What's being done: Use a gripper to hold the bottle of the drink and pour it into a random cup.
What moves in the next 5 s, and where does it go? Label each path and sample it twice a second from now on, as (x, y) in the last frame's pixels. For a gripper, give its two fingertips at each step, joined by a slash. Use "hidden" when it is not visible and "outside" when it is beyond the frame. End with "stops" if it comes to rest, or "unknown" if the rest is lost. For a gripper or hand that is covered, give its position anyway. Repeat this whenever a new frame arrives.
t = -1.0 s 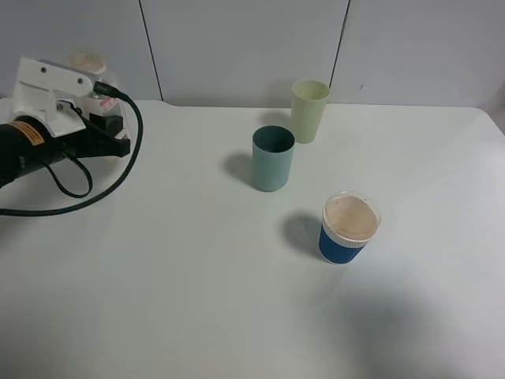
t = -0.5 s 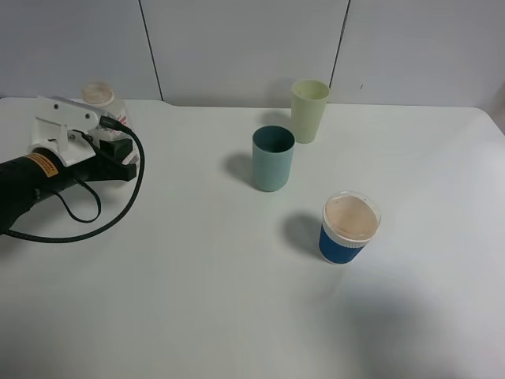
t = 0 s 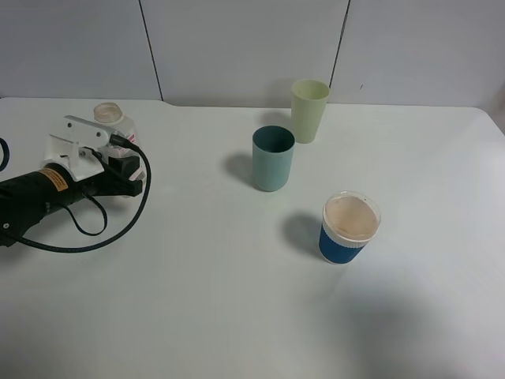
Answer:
black robot gripper: (139, 163)/(112, 154) (141, 166)/(115, 156) (152, 167)/(109, 153) (148, 147)/(99, 133) (136, 117)/(84, 104) (108, 80)/(47, 66) outside outside outside outside outside

